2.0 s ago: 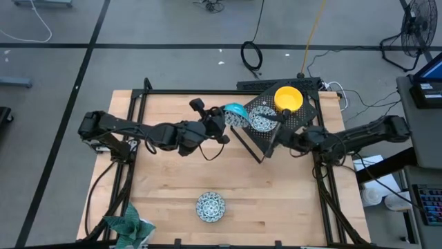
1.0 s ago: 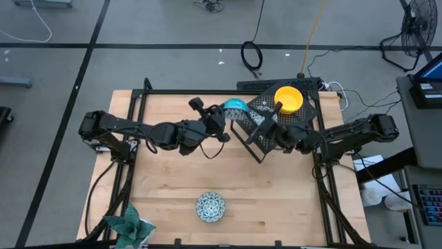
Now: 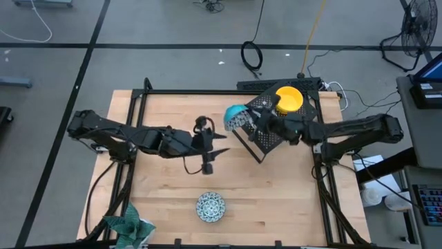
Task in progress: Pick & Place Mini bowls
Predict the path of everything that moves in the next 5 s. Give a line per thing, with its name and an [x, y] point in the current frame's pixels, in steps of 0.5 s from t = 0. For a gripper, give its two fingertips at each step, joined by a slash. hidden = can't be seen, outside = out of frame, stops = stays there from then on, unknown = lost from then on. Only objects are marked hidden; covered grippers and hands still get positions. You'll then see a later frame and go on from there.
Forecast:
teal patterned mini bowl: [238, 118] [249, 110] [263, 110] [265, 112] [264, 115] stops
robot's left gripper: [228, 135]/[230, 146] [229, 131]/[231, 138] stops
robot's right gripper: [245, 105]/[245, 105] [257, 86]/[257, 86] [267, 95]/[267, 95] [270, 102]/[270, 102] [268, 107]/[268, 107] [266, 107]/[267, 106] [262, 109]/[264, 105] [265, 101]/[267, 96] [271, 104]/[271, 103] [268, 105]/[268, 105] [265, 117]/[265, 117]

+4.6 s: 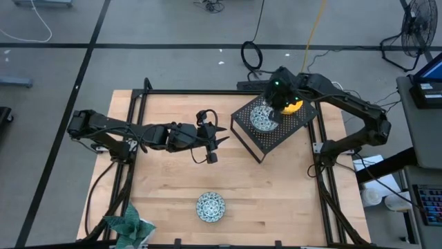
teal patterned mini bowl: [211, 207] [211, 207] [211, 207] [211, 207] [211, 207] [211, 207] [211, 207] [211, 207] [209, 207] [207, 196] [217, 145]
robot's left gripper: [228, 129]/[229, 136] [228, 129]/[229, 135] [228, 129]/[229, 136] [228, 129]/[229, 136] [225, 132]/[227, 139] [209, 168]/[210, 176] [202, 189]/[204, 203] [196, 203]/[200, 212] [195, 196]/[198, 200] [200, 191]/[200, 192] [209, 137]/[209, 137]
robot's right gripper: [268, 103]/[268, 103] [263, 123]/[263, 123] [260, 127]/[260, 127] [260, 129]/[260, 129] [263, 123]/[263, 123] stops

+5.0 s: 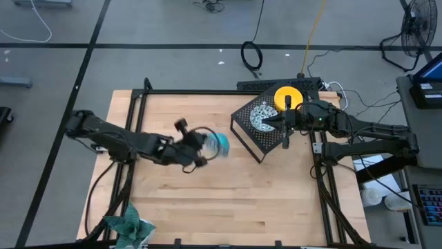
teal patterned mini bowl: [217, 145] [221, 129] [226, 112] [229, 110] [233, 113] [245, 108] [258, 101] [267, 113] [265, 116] stops
robot's left gripper: [209, 137]/[209, 137] [212, 105]/[213, 106] [215, 103]/[215, 104] [216, 104]/[216, 104] [218, 111]/[223, 116] [223, 136]/[226, 147] [221, 145]/[222, 155] stops
robot's right gripper: [262, 120]/[262, 120] [252, 140]/[252, 131] [234, 129]/[241, 111] [237, 114]/[242, 105] [244, 105]/[244, 105] [249, 94]/[249, 94] [261, 88]/[261, 88] [270, 103]/[270, 103] [267, 106]/[267, 106] [267, 107]/[268, 105] [271, 93]/[274, 87]

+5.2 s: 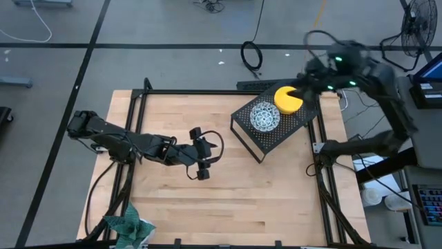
robot's left gripper: [219, 146]/[221, 156] [176, 135]/[176, 145] [177, 140]/[177, 150] [176, 144]/[175, 153] [176, 140]/[176, 148] stops
robot's right gripper: [285, 92]/[288, 85] [321, 108]/[322, 99] [294, 125]/[293, 117] [285, 139]/[282, 130] [277, 154]/[274, 145] [277, 161]/[274, 152] [286, 152]/[284, 142] [277, 154]/[276, 145] stops

